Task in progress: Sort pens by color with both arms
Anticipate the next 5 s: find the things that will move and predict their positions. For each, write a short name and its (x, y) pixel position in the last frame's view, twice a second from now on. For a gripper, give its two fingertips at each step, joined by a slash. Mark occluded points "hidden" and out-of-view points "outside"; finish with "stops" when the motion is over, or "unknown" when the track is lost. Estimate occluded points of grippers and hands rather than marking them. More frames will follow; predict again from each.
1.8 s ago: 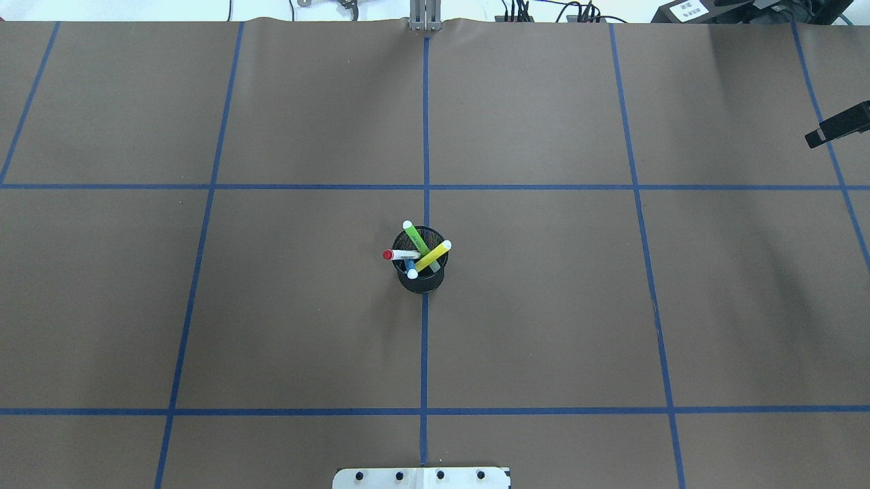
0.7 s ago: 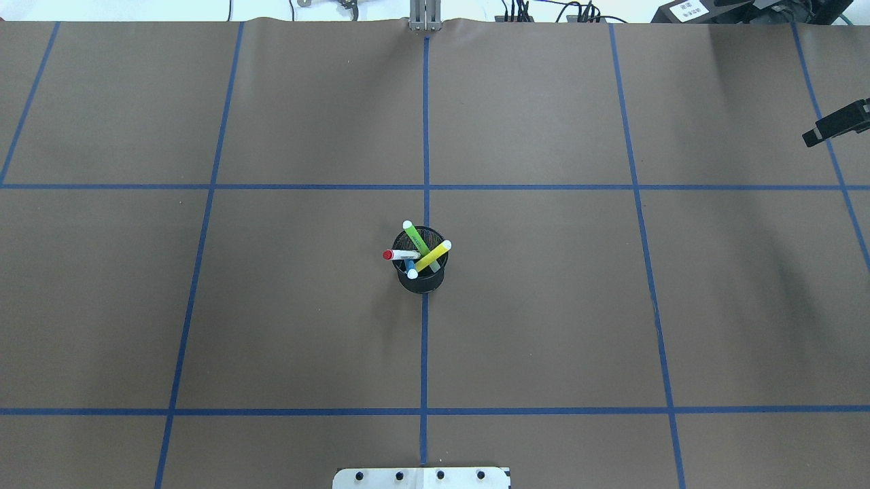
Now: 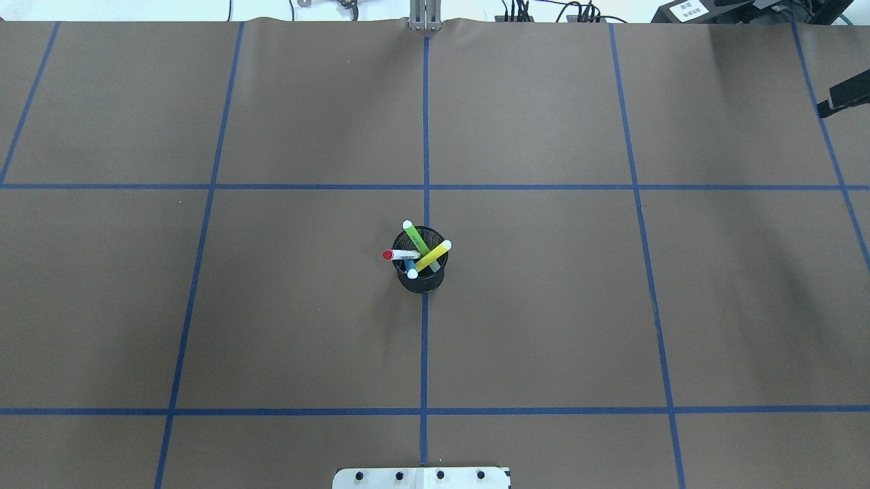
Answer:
robot's right gripper: (821, 113)/outside (830, 132)/outside (834, 145)/outside (778, 156)/(822, 158) (616, 175)/(663, 188) (451, 223)/(504, 240) (396, 264)/(450, 271) (389, 282)/(437, 276) (395, 288)/(437, 277) (398, 285)/(434, 275) (399, 281)/(435, 270)

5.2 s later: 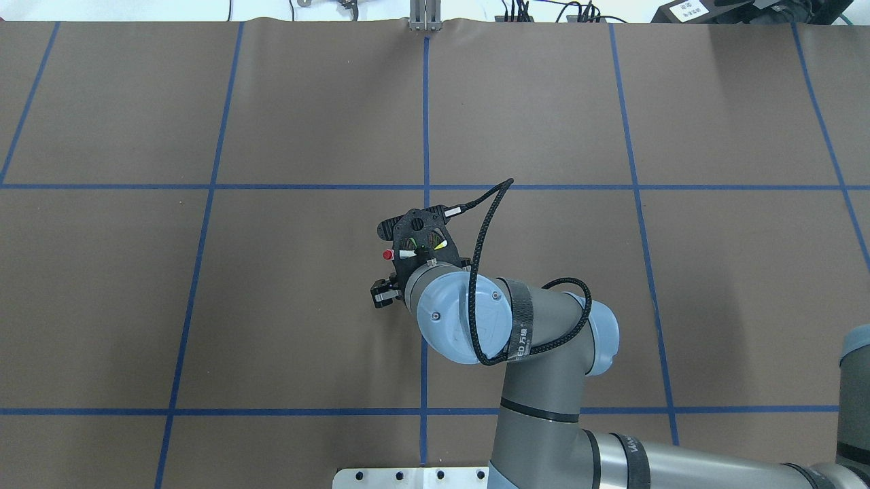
blue pen: hidden hidden (402, 250) hidden hidden hidden (508, 109) (510, 110) stops
robot's left gripper: outside outside outside outside outside outside outside/(13, 162) (12, 159)/(69, 153) (83, 173)/(139, 159) (199, 204)/(254, 179) (291, 256)/(343, 230)
robot's right gripper: (395, 279)/(430, 268) (402, 275)/(413, 271) (404, 257)/(415, 254) (420, 245)/(433, 242) (461, 190)/(474, 188) (491, 122)/(502, 121) (505, 94)/(515, 94) (516, 94)/(525, 93) (512, 104)/(538, 102) (518, 109)/(564, 109) (582, 93)/(627, 99)

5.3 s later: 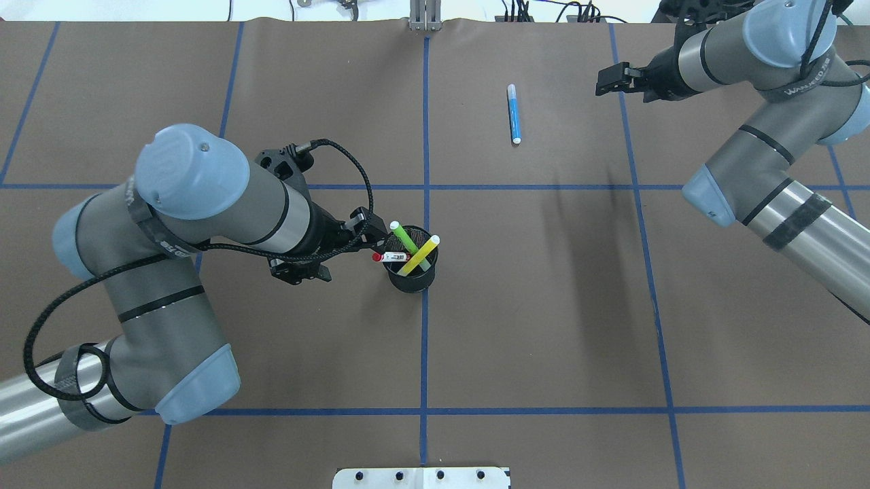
red and white marker: (393, 257) (393, 257) (393, 257) (393, 257) (392, 255) (388, 234) (378, 162) (371, 101) hidden hidden hidden
robot's left gripper: (327, 273)/(377, 248) (356, 274)/(398, 252) (360, 267)/(398, 248) (371, 263)/(396, 249) (386, 255)/(395, 250) (368, 228)/(378, 222) (339, 156)/(349, 150) (385, 84)/(395, 78) (429, 65)/(437, 59) (442, 98)/(450, 93) (442, 119)/(462, 108)
robot's right gripper: (598, 91)/(642, 97) (602, 90)/(646, 96) (608, 89)/(653, 95) (610, 92)/(655, 96) (611, 93)/(656, 97) (610, 92)/(655, 96) (625, 78)/(669, 82) (678, 50)/(723, 61) (712, 36)/(755, 53) (709, 43)/(753, 59) (703, 48)/(748, 63)

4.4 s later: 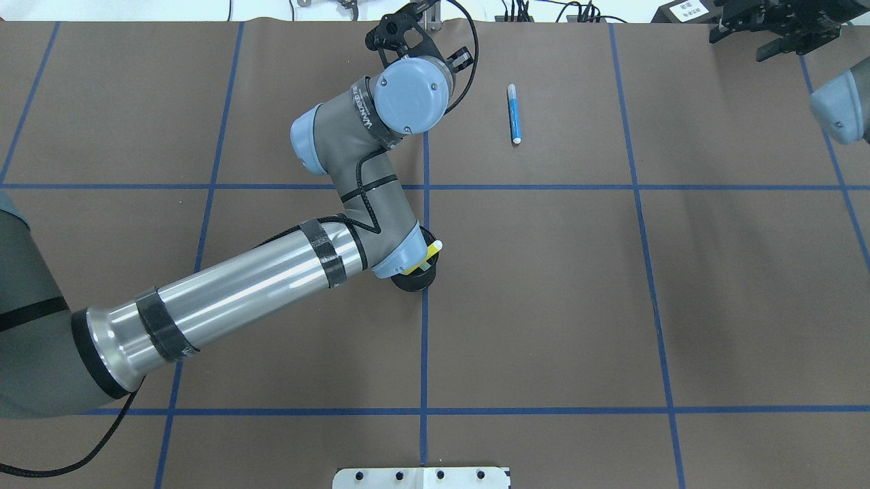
robot's left gripper: (439, 90)/(447, 84) (445, 112)/(455, 106) (438, 118)/(482, 96) (340, 92)/(387, 73) (173, 80)/(221, 68) (77, 98)/(123, 92) (49, 111)/(96, 107) stops
robot's right gripper: (710, 41)/(754, 58) (706, 46)/(750, 62) (692, 47)/(737, 64) (617, 50)/(667, 67) (483, 98)/(540, 106) (375, 170)/(429, 159) (361, 223)/(400, 196) (363, 239)/(394, 213) (377, 246)/(401, 221) (384, 246)/(402, 227) (389, 240)/(396, 233)

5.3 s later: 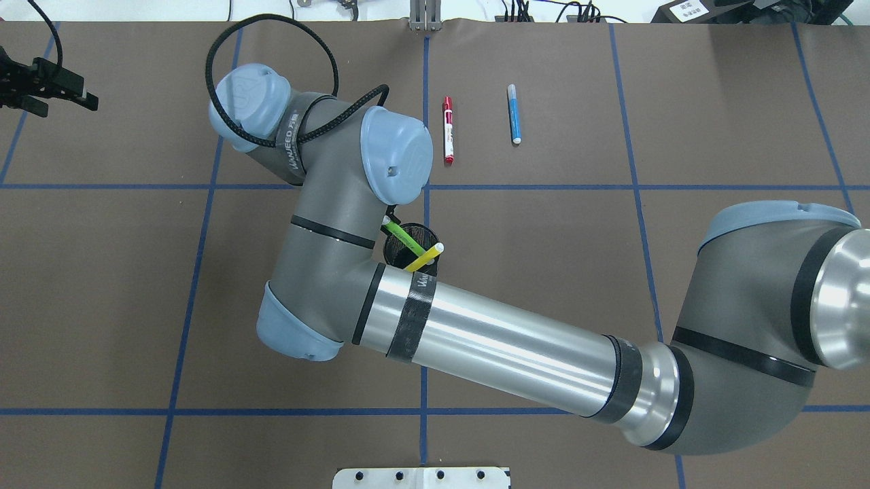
green highlighter pen: (408, 240) (400, 198) hidden hidden hidden hidden hidden (402, 129) stops
robot's left gripper: (47, 110)/(94, 105) (49, 109)/(96, 103) (51, 108)/(98, 101) (48, 110)/(95, 103) (49, 110)/(97, 102) (50, 110)/(97, 102) (50, 110)/(97, 102) (53, 110)/(100, 100) (108, 121)/(155, 104) (214, 139)/(266, 121) (300, 181)/(357, 163)
robot's right gripper: (387, 229)/(394, 221) (373, 169)/(381, 161) (367, 90)/(377, 86) (395, 56)/(405, 55) (398, 70)/(407, 70) (397, 94)/(406, 94) (393, 104)/(411, 104) (378, 109)/(428, 106) (435, 106)/(485, 103) (548, 94)/(594, 97) (645, 93)/(689, 105)

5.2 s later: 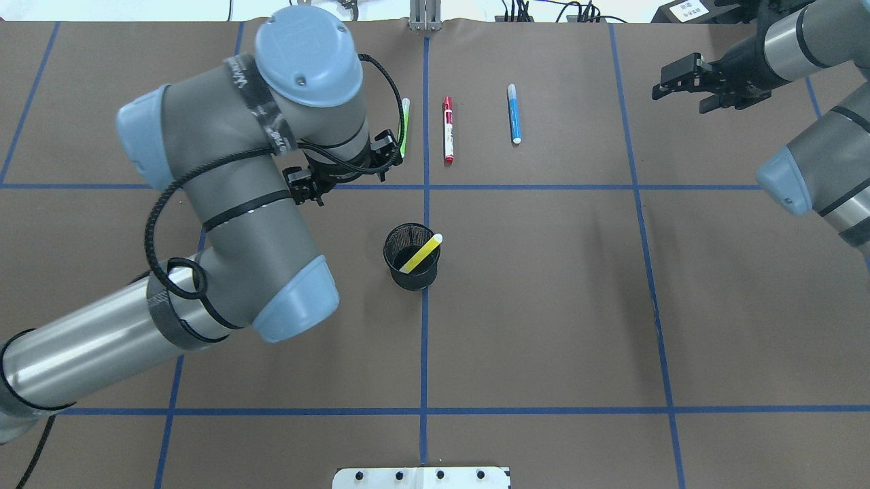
yellow highlighter pen: (421, 254) (421, 254) (421, 254) (421, 254) (422, 253) (426, 251) (428, 249) hidden (360, 120) (334, 54) hidden
robot's left gripper: (321, 198)/(377, 177) (393, 227)/(442, 204) (396, 227)/(443, 215) (406, 243)/(446, 234) (413, 245)/(444, 239) (424, 244)/(433, 242) (429, 227)/(439, 225) (397, 175)/(409, 172) (348, 104)/(361, 100) (320, 47)/(331, 42) (312, 42)/(321, 39)
robot's right gripper: (654, 95)/(697, 108) (658, 99)/(701, 112) (658, 100)/(701, 113) (658, 100)/(701, 113) (657, 100)/(701, 113) (657, 100)/(700, 113) (657, 100)/(700, 113) (653, 100)/(697, 113) (648, 89)/(692, 102) (647, 80)/(691, 92) (644, 80)/(688, 92)

